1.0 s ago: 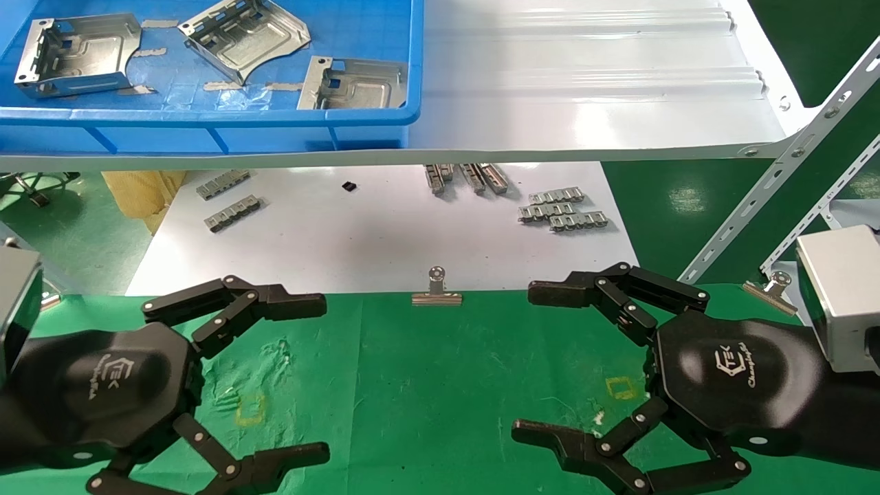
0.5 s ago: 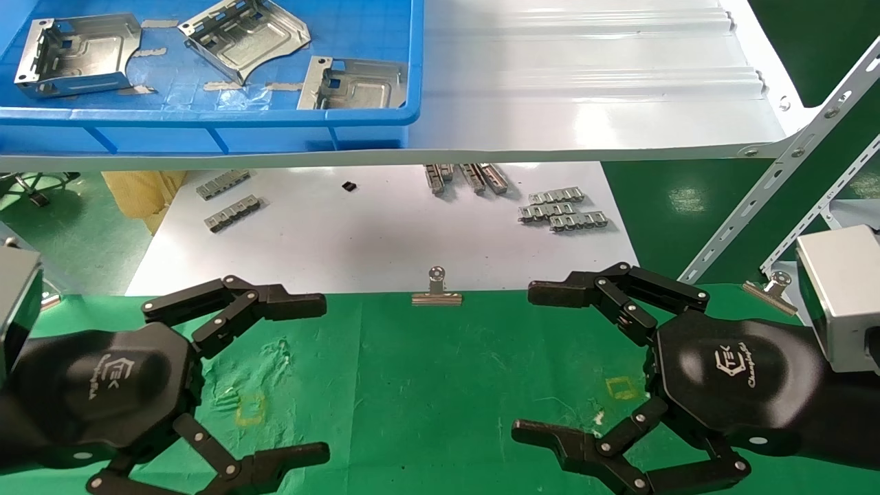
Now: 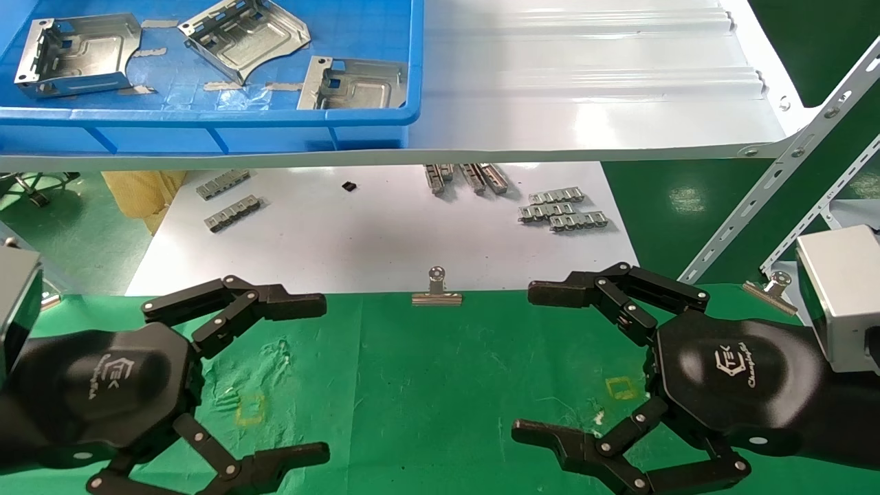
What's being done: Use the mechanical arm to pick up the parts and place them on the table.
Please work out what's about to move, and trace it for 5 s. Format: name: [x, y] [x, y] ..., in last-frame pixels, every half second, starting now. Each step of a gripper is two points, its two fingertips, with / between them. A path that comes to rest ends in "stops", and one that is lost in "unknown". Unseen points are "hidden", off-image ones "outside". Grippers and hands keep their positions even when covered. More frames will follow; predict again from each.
silver metal bracket: [245, 36] [245, 36] [245, 36] [245, 36] [245, 36] [245, 36] [245, 36] [245, 35] [244, 22] [252, 33] [276, 105]
robot's left gripper: [330, 425]/[325, 306] [330, 425]/[325, 306] [330, 425]/[325, 306] [330, 426]/[325, 307] [327, 268]/[306, 176] outside outside [230, 6]/outside outside outside [252, 31]/[247, 20]
robot's right gripper: [570, 412]/[571, 304] [570, 412]/[571, 304] [564, 404]/[566, 309] [553, 381]/[554, 324] [547, 359]/[548, 342] [547, 353]/[547, 347] [547, 354]/[547, 346] [549, 368]/[550, 334] [558, 394]/[560, 315] [568, 409]/[569, 306] [570, 412]/[571, 304]

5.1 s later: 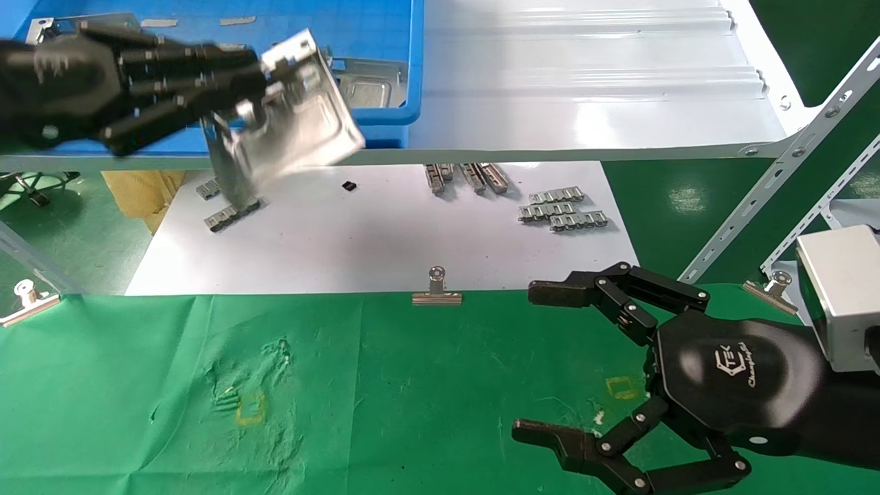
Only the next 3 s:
silver metal bracket: [280, 120] [268, 363] [254, 403] stops
robot's left gripper: [250, 60]/[245, 49] [267, 286]/[266, 274] [258, 359]/[258, 349] [260, 364]/[260, 352] [267, 349]/[264, 323] [273, 355]/[265, 304] [293, 352]/[280, 284]

